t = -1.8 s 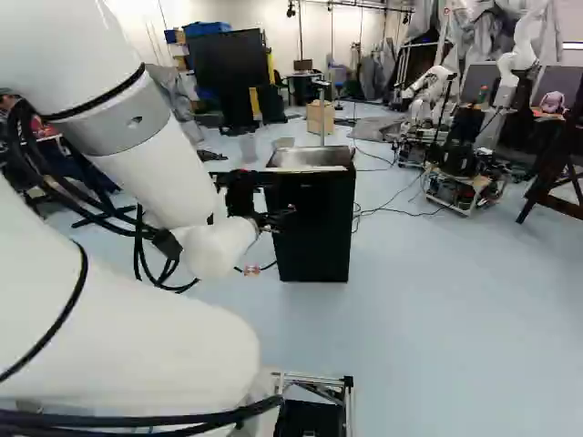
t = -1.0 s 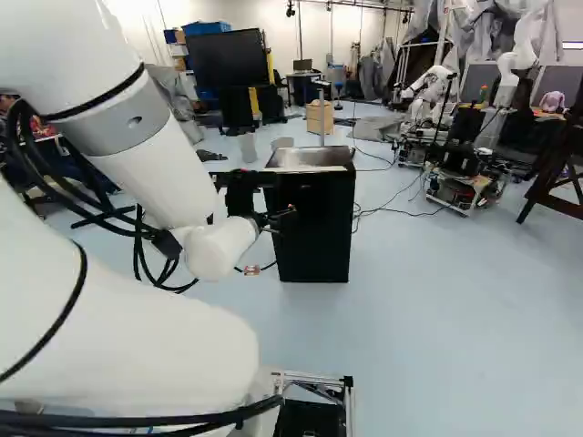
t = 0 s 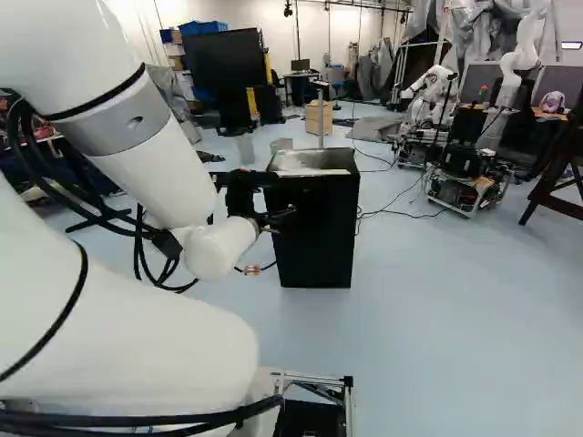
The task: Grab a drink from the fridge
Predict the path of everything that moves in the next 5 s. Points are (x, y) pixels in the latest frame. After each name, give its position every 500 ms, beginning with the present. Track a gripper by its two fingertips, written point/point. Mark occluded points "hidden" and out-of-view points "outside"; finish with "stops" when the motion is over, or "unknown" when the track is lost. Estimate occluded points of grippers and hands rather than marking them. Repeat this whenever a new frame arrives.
black mini fridge door: (314, 231) (317, 234) (319, 236) (323, 240) (326, 244) stops
black gripper with orange fingertips: (293, 207)/(246, 200) (293, 207)/(246, 200) (293, 207)/(246, 200) (293, 207)/(246, 200) (293, 207)/(246, 200) (293, 207)/(246, 200) (291, 206)/(245, 199) (288, 204)/(245, 196) (285, 204)/(245, 196) (283, 207)/(247, 198) (281, 209)/(248, 200)

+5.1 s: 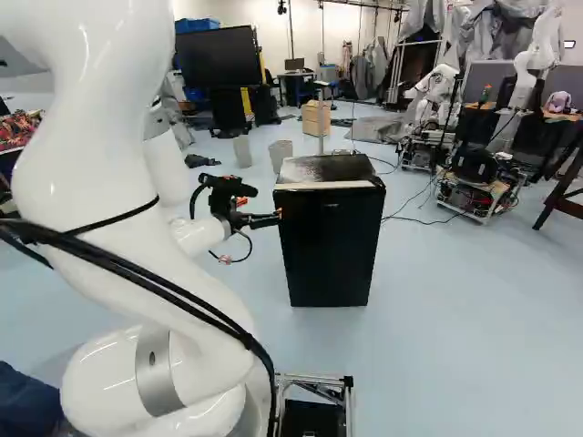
black gripper with orange fingertips: (281, 209)/(248, 200) (276, 211)/(246, 202) (274, 211)/(247, 201) (275, 208)/(251, 196) (279, 206)/(256, 193) (282, 205)/(260, 192) (285, 206)/(263, 191) (288, 209)/(268, 193) (292, 212)/(273, 194) stops

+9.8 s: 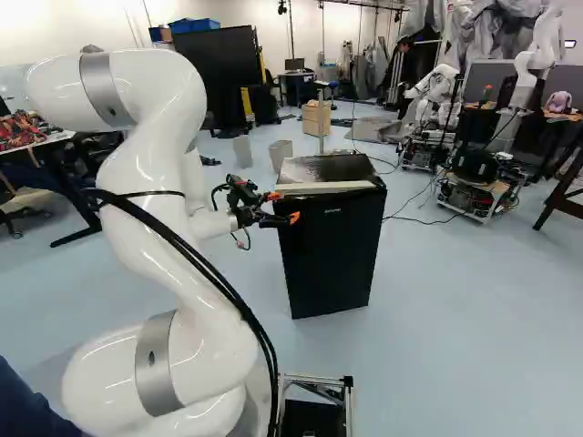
black mini fridge door: (330, 252) (330, 254) (331, 255) (331, 258) (332, 261) (336, 265) (340, 269) (347, 273) (353, 276) (360, 279) (368, 282)
black gripper with orange fingertips: (300, 213)/(281, 196) (300, 217)/(280, 200) (300, 221)/(279, 205) (304, 226)/(282, 209) (310, 232)/(288, 214) (319, 239)/(297, 219) (330, 249)/(309, 226) (342, 260)/(323, 233) (354, 270)/(338, 239) (367, 279)/(354, 243) (382, 288)/(372, 247)

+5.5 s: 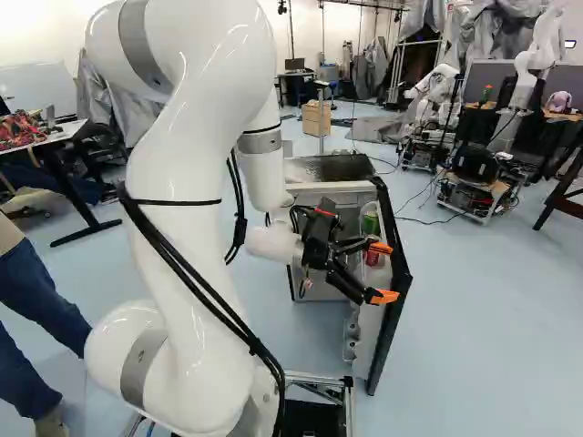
black mini fridge door: (380, 283) (390, 284) (397, 284) stops
black gripper with orange fingertips: (399, 295)/(393, 250) (415, 301)/(414, 255) (426, 308)/(426, 259) (422, 302)/(410, 255) (404, 288)/(382, 249) (381, 274)/(350, 245) (357, 261)/(318, 241) (336, 247)/(292, 234) (315, 238)/(269, 230) (315, 235)/(269, 228) (320, 233)/(275, 225)

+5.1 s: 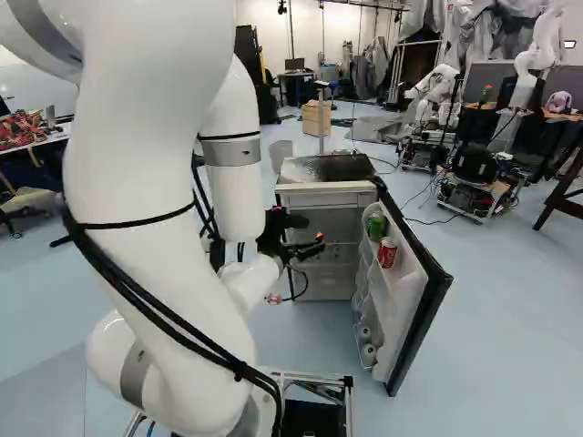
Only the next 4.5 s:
black gripper with orange fingertips: (322, 233)/(276, 225) (340, 231)/(296, 224) (354, 235)/(312, 224) (365, 243)/(327, 226) (372, 248)/(337, 227) (372, 252)/(342, 228) (373, 255)/(348, 228) (375, 257)/(354, 227) (378, 254)/(359, 224) (382, 249)/(364, 219)

